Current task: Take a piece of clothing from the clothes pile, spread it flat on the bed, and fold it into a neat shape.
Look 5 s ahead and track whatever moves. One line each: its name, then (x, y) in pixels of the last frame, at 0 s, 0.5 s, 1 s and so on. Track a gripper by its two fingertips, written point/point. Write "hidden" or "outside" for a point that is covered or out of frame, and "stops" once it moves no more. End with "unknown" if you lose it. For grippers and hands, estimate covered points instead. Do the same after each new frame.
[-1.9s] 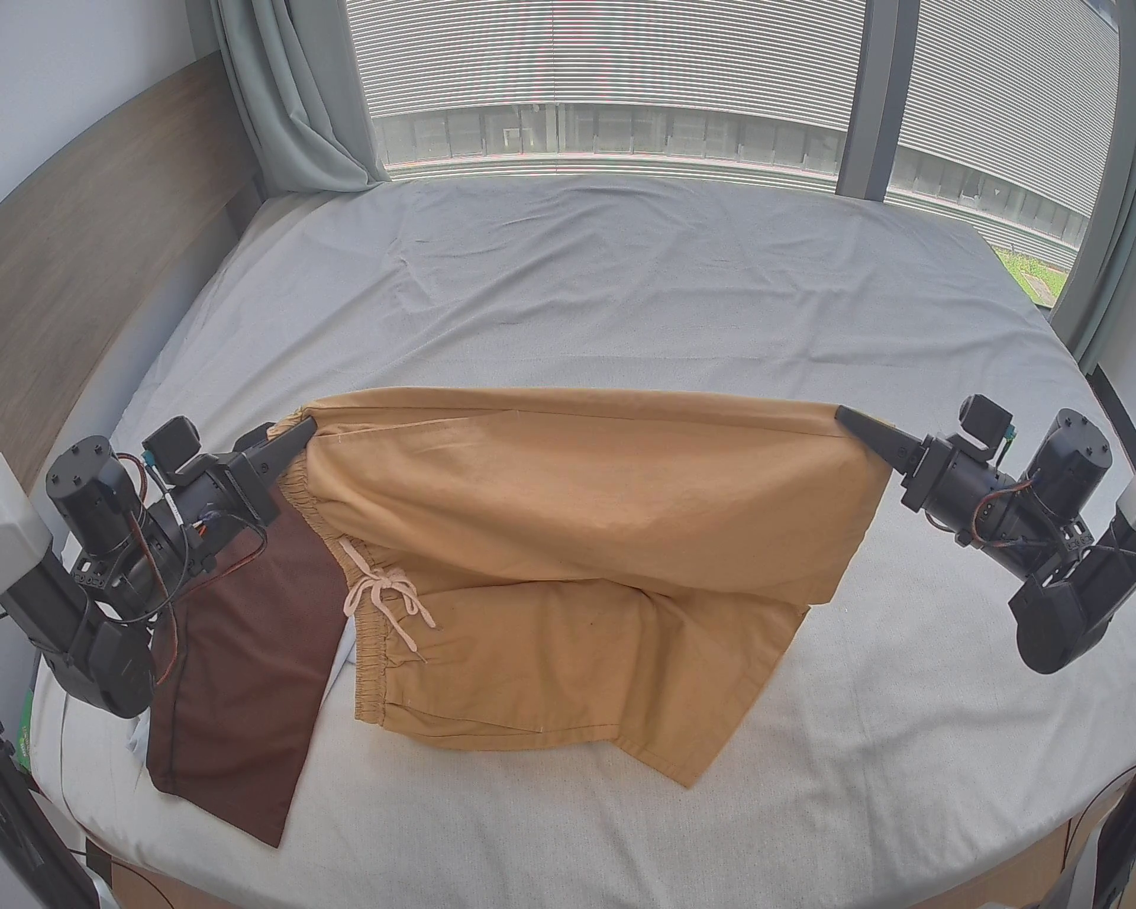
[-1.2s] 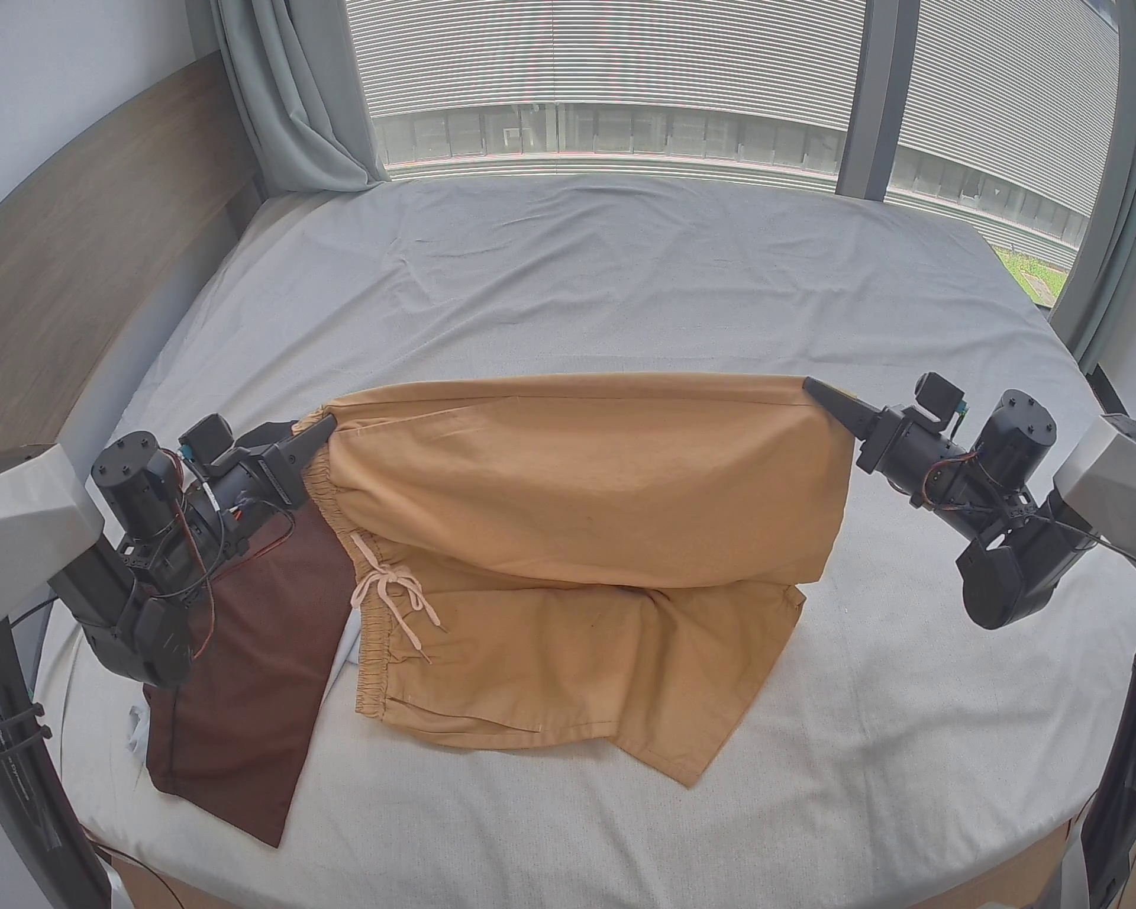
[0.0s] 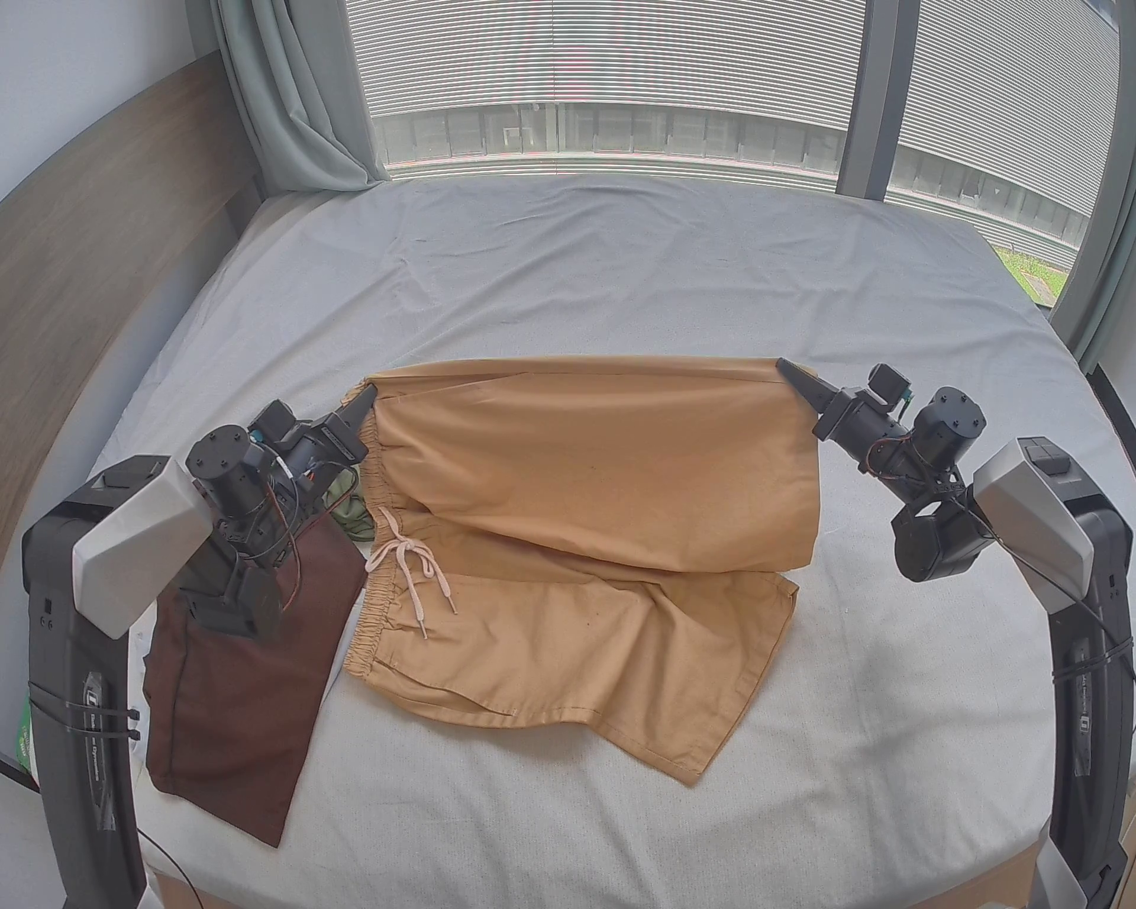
tan drawstring shorts: (580, 538) (582, 536) (581, 533) (573, 538) (565, 557) stops
robot's left gripper: (366, 393)/(368, 392) (374, 389)/(377, 388) (377, 387)/(379, 386) (374, 389)/(377, 387) (364, 412)/(401, 386) (367, 450)/(404, 424) (332, 510)/(364, 486) (301, 526)/(326, 527) (305, 556)/(341, 587) (303, 579)/(349, 607) (302, 588)/(353, 610)
robot's right gripper: (786, 361)/(788, 361) (783, 354)/(784, 355) (777, 347)/(778, 347) (770, 357)/(772, 357) (761, 353)/(790, 357) (759, 369)/(789, 375) (761, 400)/(791, 409) (778, 440)/(803, 438) (773, 473)/(801, 469) (779, 515)/(810, 516) (784, 553)/(817, 559)

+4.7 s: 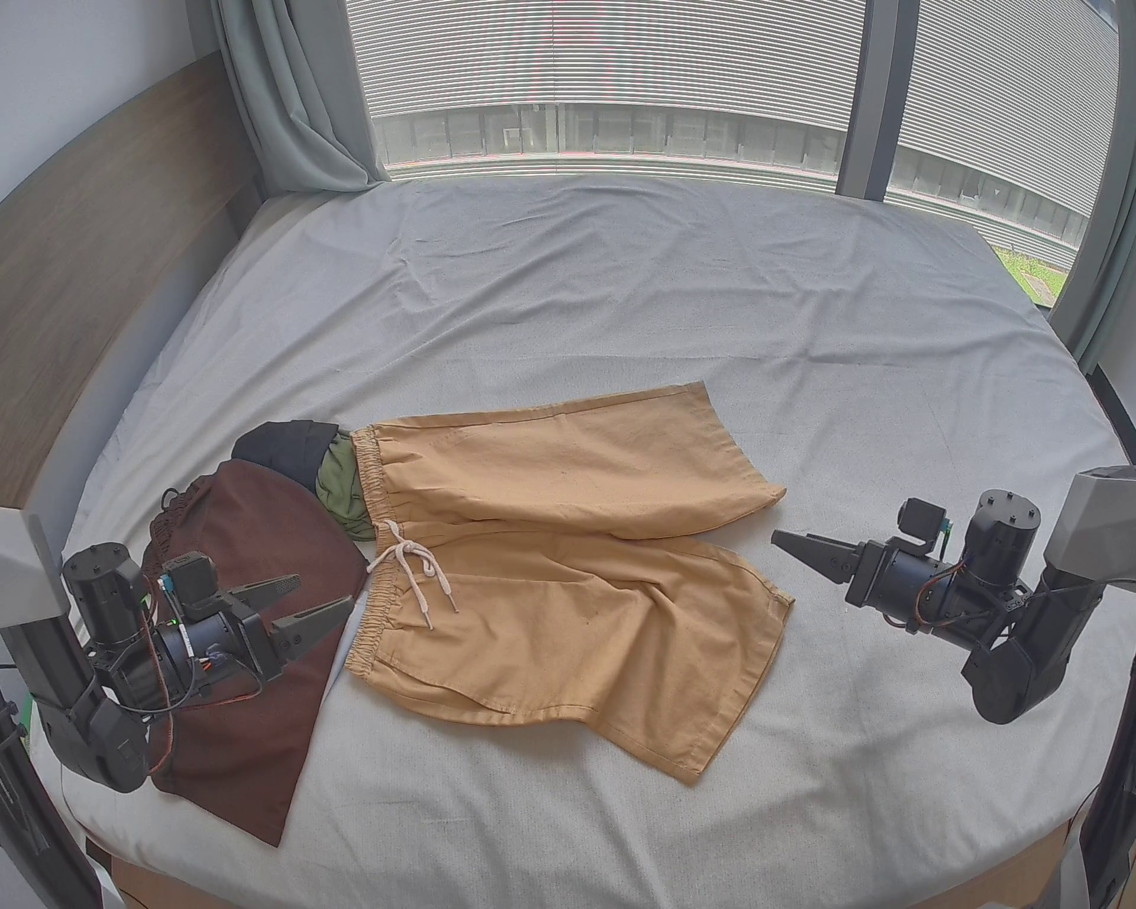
robot's left gripper: (299, 582)/(349, 604) (303, 589)/(354, 610) (302, 588)/(353, 610) (302, 587)/(352, 609) (301, 584)/(352, 607) (301, 584)/(352, 607) (301, 580)/(351, 602) (304, 558)/(353, 582) (311, 577)/(357, 604) (312, 581)/(358, 608) (314, 586)/(360, 611)
robot's right gripper: (776, 534)/(808, 536) (784, 565)/(817, 572) (777, 585)/(811, 594) (759, 594)/(793, 607) (767, 603)/(773, 605) (781, 566)/(783, 566) (780, 535)/(782, 535) (763, 528)/(796, 536) (762, 577)/(804, 568) (743, 626)/(785, 609) (741, 628)/(784, 609)

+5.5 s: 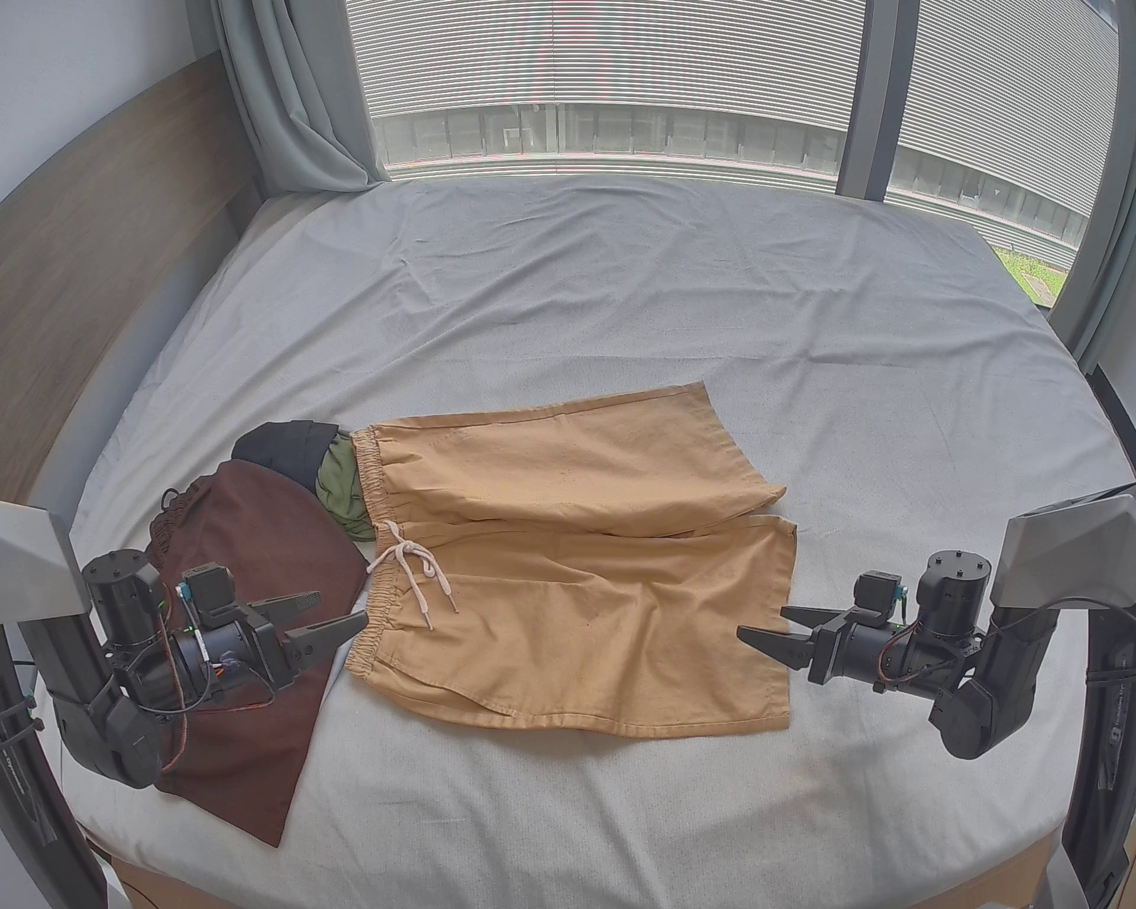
robot's left gripper: (319, 599)/(363, 619) (337, 635)/(378, 642) (343, 661)/(384, 666) (341, 669)/(383, 676) (346, 669)/(385, 666) (356, 671)/(394, 668) (375, 671)/(378, 671) stops
robot's right gripper: (740, 627)/(783, 608) (740, 625)/(782, 606) (738, 626)/(781, 607) (737, 627)/(780, 607) (737, 626)/(780, 607) (736, 627)/(779, 608) (743, 650)/(783, 625) (753, 699)/(794, 674) (754, 718)/(795, 695) (742, 734)/(782, 711) (748, 723)/(771, 713)

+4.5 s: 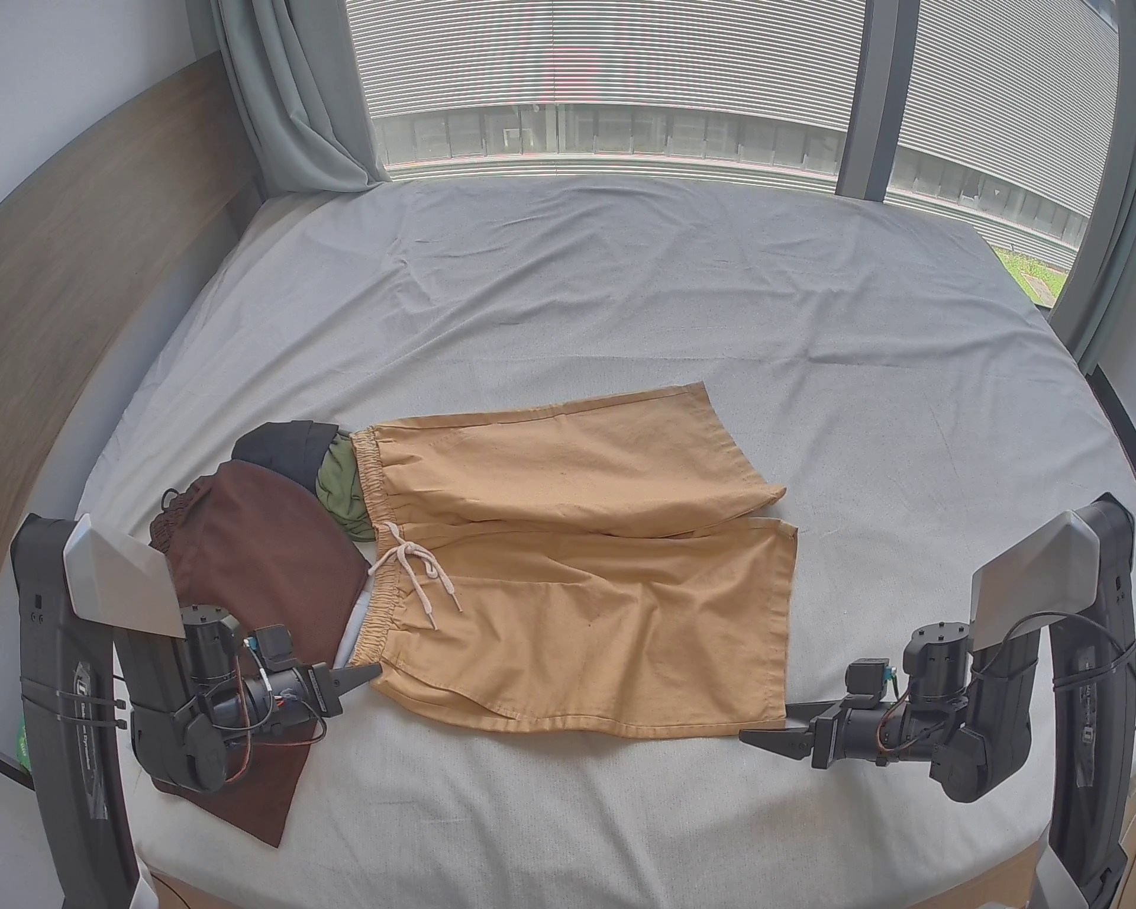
tan drawstring shorts: (577, 566) (577, 566) (577, 568) (576, 578) (574, 590) (573, 606) (572, 621) (570, 629) (571, 624) (573, 616) (573, 609)
robot's left gripper: (377, 670)/(380, 670) (377, 670)/(380, 670) (377, 672)/(380, 672) (367, 695)/(370, 696) (358, 724)/(361, 725) (357, 753)/(360, 755) (351, 779)/(354, 782) (350, 788)/(352, 791) (352, 758)/(354, 761) (348, 701)/(350, 704) (343, 677)/(345, 680)
robot's right gripper: (742, 734)/(782, 711) (748, 723)/(771, 713) (761, 713)/(763, 712) (767, 722)/(769, 721) (774, 741)/(776, 739) (781, 756)/(784, 754) (789, 773)/(792, 770) (790, 788)/(792, 786) (789, 770)/(790, 767) (791, 727)/(792, 723) (798, 715)/(800, 711)

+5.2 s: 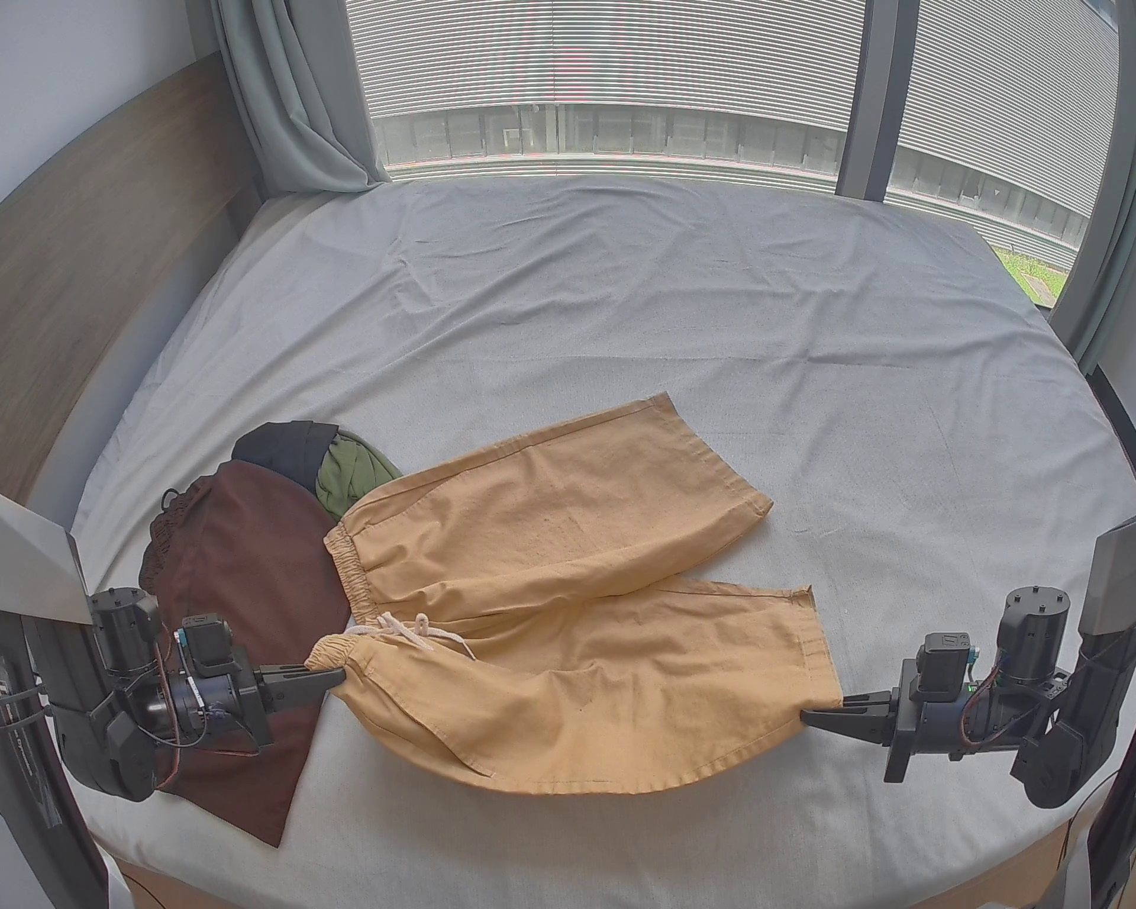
tan drawstring shorts: (573, 607) (575, 607) (572, 604) (561, 588) (552, 573) (555, 559) (558, 545) (557, 534) (552, 525) (553, 520) (556, 515)
robot's left gripper: (340, 673)/(342, 675) (337, 668)/(339, 671) (334, 664)/(336, 667) (328, 655)/(330, 657) (318, 645)/(320, 647) (312, 634)/(314, 636) (307, 617)/(309, 618) (306, 608)/(309, 609) (305, 595)/(307, 596) (308, 574)/(311, 574) (321, 533)/(323, 533)
robot's right gripper: (803, 712)/(804, 708) (810, 721)/(811, 716) (810, 706)/(812, 702) (802, 639)/(804, 636) (779, 564)/(782, 562) (766, 482)/(768, 481) (758, 428)/(760, 427) (747, 392)/(749, 392) (746, 376)/(748, 375) (736, 373)/(738, 372) (725, 367)/(728, 367)

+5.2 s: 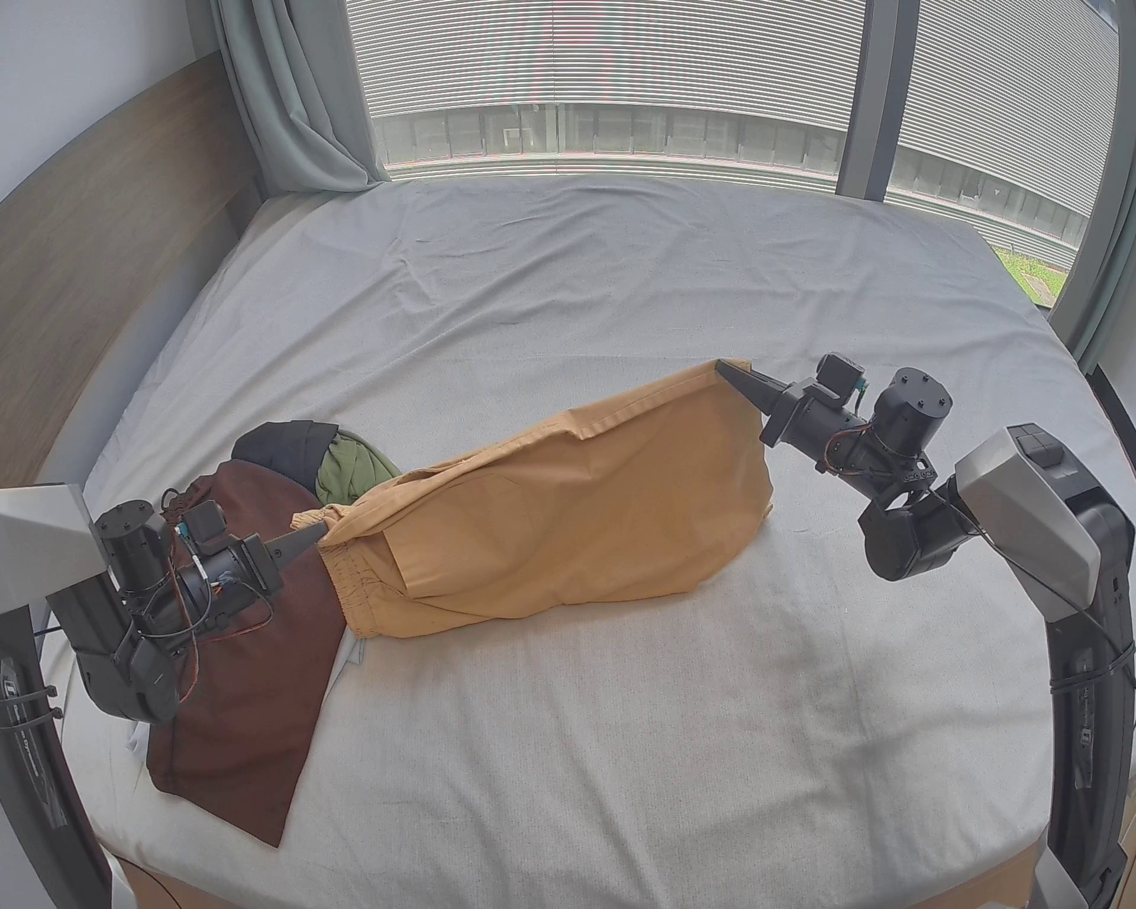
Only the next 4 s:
robot's left gripper: (321, 529)/(324, 529) (319, 526)/(322, 525) (321, 525)/(324, 524) (302, 525)/(336, 507) (307, 522)/(341, 505) (313, 514)/(350, 503) (320, 514)/(366, 520) (326, 522)/(374, 545) (325, 524)/(374, 549)
robot's right gripper: (720, 363)/(722, 362) (712, 359)/(714, 359) (709, 364)/(714, 363) (690, 365)/(727, 358) (690, 408)/(728, 404) (716, 437)/(750, 441) (713, 475)/(750, 480) (701, 516)/(739, 520) (696, 552)/(734, 557)

